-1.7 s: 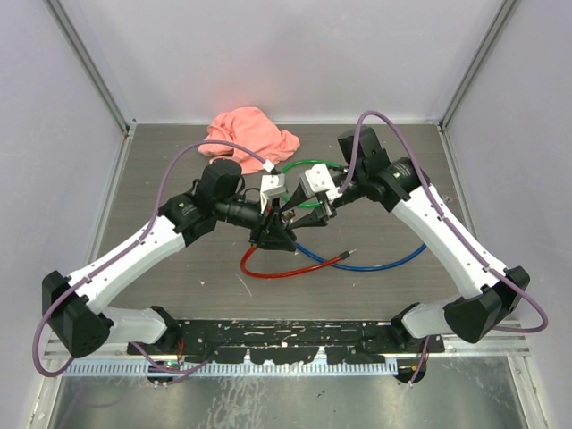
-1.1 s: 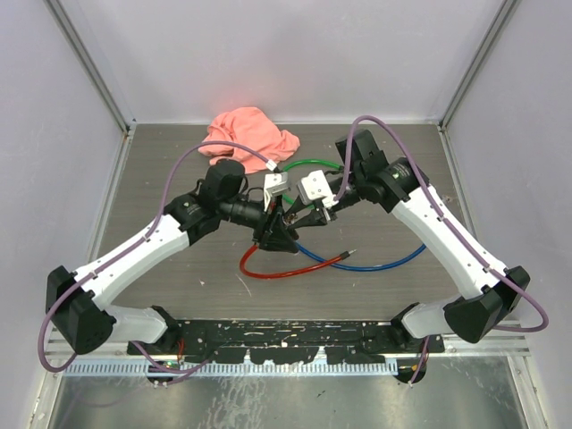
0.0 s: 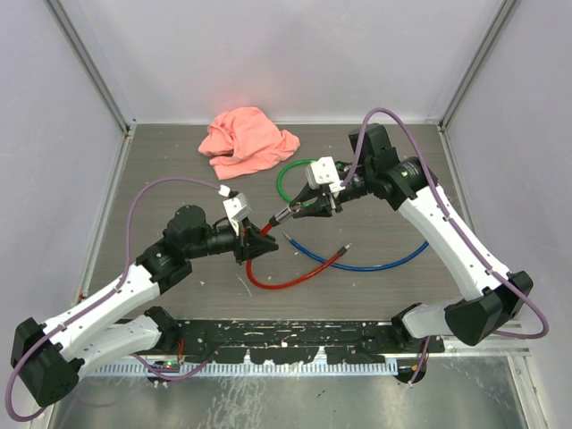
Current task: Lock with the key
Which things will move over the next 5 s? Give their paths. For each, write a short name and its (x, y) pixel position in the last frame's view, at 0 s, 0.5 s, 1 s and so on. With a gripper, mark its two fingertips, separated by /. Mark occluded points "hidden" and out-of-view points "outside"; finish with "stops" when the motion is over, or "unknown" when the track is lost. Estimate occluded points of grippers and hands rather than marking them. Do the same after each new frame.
red cable lock: (293, 254) (284, 220) (281, 188) (285, 165) (290, 143) (288, 138) (281, 161) (279, 178) (280, 186) (281, 192) (283, 200)
small silver key: (298, 206) (292, 159) (291, 115) (296, 85) (301, 54) (294, 58) (275, 96) (274, 116) (283, 131) (286, 140) (289, 148)
robot's left gripper: (275, 240)/(276, 243) (271, 203)/(272, 206) (278, 154)/(280, 158) (271, 116)/(273, 119) (296, 109)/(299, 112) (294, 115)/(297, 118) (263, 163)/(265, 165) (269, 177)/(270, 179) (267, 188)/(269, 189) (271, 193)/(273, 195) (267, 205)/(269, 207)
robot's right gripper: (292, 216)/(290, 206) (337, 179)/(343, 149) (338, 211)/(347, 215) (325, 192)/(328, 216) (296, 196)/(298, 220) (299, 183)/(299, 185) (306, 134)/(309, 132) (305, 178)/(308, 174) (305, 172)/(307, 168) (302, 177)/(304, 173) (302, 187)/(304, 183)

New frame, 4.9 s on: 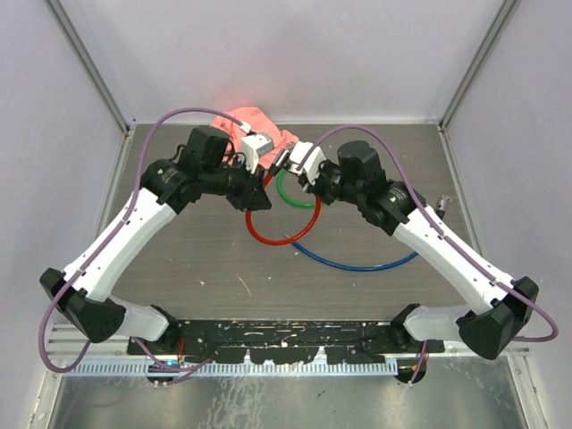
red cable lock: (282, 198) (284, 210) (285, 221) (284, 223) (288, 228) (287, 237) (283, 248) (276, 250) (268, 245) (267, 253) (268, 254)
small silver key: (290, 147) (287, 157) (283, 167) (284, 167) (284, 172) (289, 183) (286, 196) (287, 201) (294, 201) (298, 219) (300, 225)
robot's left gripper: (268, 203)/(271, 206) (268, 220)/(270, 222) (270, 217)/(273, 219) (276, 215)/(280, 218) (279, 221)/(282, 223) (284, 230)/(287, 232) (284, 230)/(289, 233) (284, 228)/(290, 232) (282, 219)/(286, 225) (281, 235)/(284, 243) (281, 238)/(283, 245)
robot's right gripper: (303, 185)/(305, 180) (301, 197)/(303, 193) (296, 204)/(297, 200) (295, 208)/(297, 203) (298, 212)/(300, 208) (301, 228)/(302, 225) (294, 237)/(295, 234) (289, 238)/(290, 235) (281, 225)/(282, 222) (285, 238)/(286, 234) (283, 248)/(285, 229)

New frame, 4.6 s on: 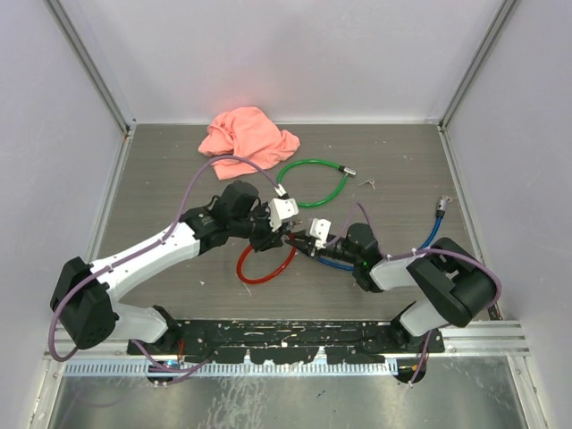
red cable lock: (266, 255) (268, 254) (268, 254) (268, 254) (268, 254) (268, 254) (269, 253) (270, 253) (271, 251) (272, 245) (275, 237)
small silver key: (299, 223) (300, 225) (299, 226) (298, 227) (298, 227) (298, 227) (299, 227) (301, 227) (303, 223) (301, 219) (305, 212)
robot's right gripper: (285, 239)/(286, 235) (285, 249)/(288, 229) (329, 233)/(331, 213) (316, 221)/(316, 211) (298, 224)/(301, 219) (297, 224)/(298, 223) (302, 225)/(302, 225) (304, 226)/(304, 226) (306, 222)/(306, 222) (306, 217)/(306, 217) (309, 210)/(309, 210)

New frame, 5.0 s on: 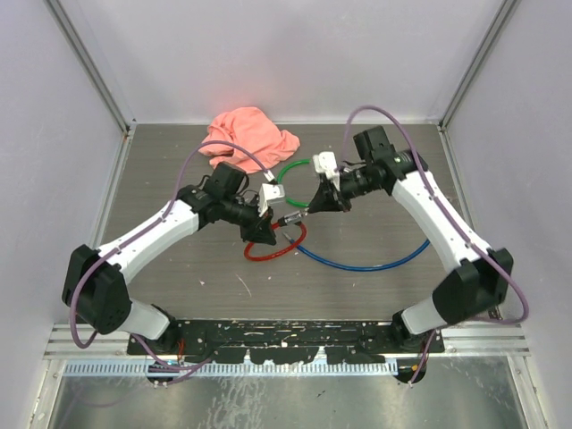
red cable lock: (275, 237) (256, 225) (237, 212) (218, 211) (205, 223) (204, 232) stops
blue cable lock: (368, 239) (368, 239) (368, 239) (368, 239) (368, 239) (368, 239) (368, 239) (368, 239) (369, 238) (369, 237) (356, 191)
small silver key: (306, 212) (308, 213) (310, 215) (284, 219) (251, 221) stops
robot's left gripper: (275, 239)/(276, 242) (275, 241)/(275, 243) (253, 224)/(255, 226) (208, 207)/(209, 205) (170, 218)/(189, 205) (155, 202)/(179, 187) (192, 219)/(213, 213) (191, 220)/(212, 215) (191, 220)/(212, 215) (196, 219)/(215, 215) (215, 220)/(226, 216)
robot's right gripper: (309, 209)/(309, 209) (322, 207)/(322, 207) (331, 207)/(331, 207) (269, 224)/(269, 224) (249, 220)/(258, 212) (286, 207)/(293, 187) (339, 265)/(344, 241) (337, 264)/(340, 247) (334, 269)/(335, 261) (338, 262)/(338, 262) (339, 192)/(339, 190)

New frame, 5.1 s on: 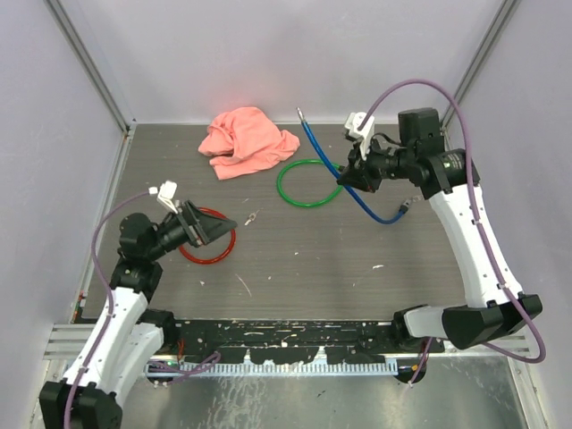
blue cable lock: (351, 174) (328, 153) (318, 149) (296, 157) (272, 164) (295, 191) (293, 193) (292, 201) (290, 204) (290, 206) (307, 194)
robot's left gripper: (226, 225)/(235, 221) (261, 240)/(274, 251) (309, 209)/(330, 236) (331, 203)/(334, 206) (286, 179)/(288, 182) (282, 215)/(282, 217) (281, 220)/(280, 222) (279, 222)/(278, 224) (277, 223)/(275, 225) (277, 223)/(275, 225) (273, 209)/(276, 228)
robot's right gripper: (338, 180)/(339, 178) (327, 160)/(327, 159) (316, 148)/(316, 148) (318, 144)/(318, 144) (348, 162)/(358, 138) (352, 169)/(361, 127) (326, 182)/(329, 142) (337, 178)/(345, 134) (326, 166)/(332, 137) (327, 153)/(328, 150) (334, 162)/(336, 158)

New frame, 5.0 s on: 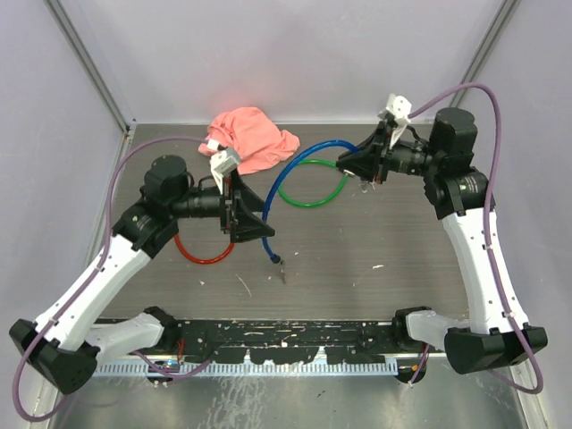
blue cable lock: (308, 193) (313, 168) (310, 166) (302, 160) (277, 185) (281, 199) (288, 202) (296, 206) (294, 206) (285, 207) (285, 214)
robot's left gripper: (270, 208)/(275, 230) (242, 196)/(264, 219) (268, 199)/(270, 203) (250, 165)/(252, 168) (220, 165)/(222, 169) (233, 180)/(236, 183) (250, 182)/(252, 184) (261, 198)/(263, 201) (253, 198)/(255, 200) (254, 204)/(255, 207) (250, 210)/(252, 212)
robot's right gripper: (337, 161)/(339, 157) (344, 150)/(345, 147) (344, 148)/(345, 146) (338, 171)/(342, 166) (370, 161)/(387, 119) (371, 234)/(365, 199) (358, 221)/(351, 196) (332, 229)/(321, 212) (338, 240)/(325, 224) (343, 242)/(327, 225) (345, 239)/(328, 222)

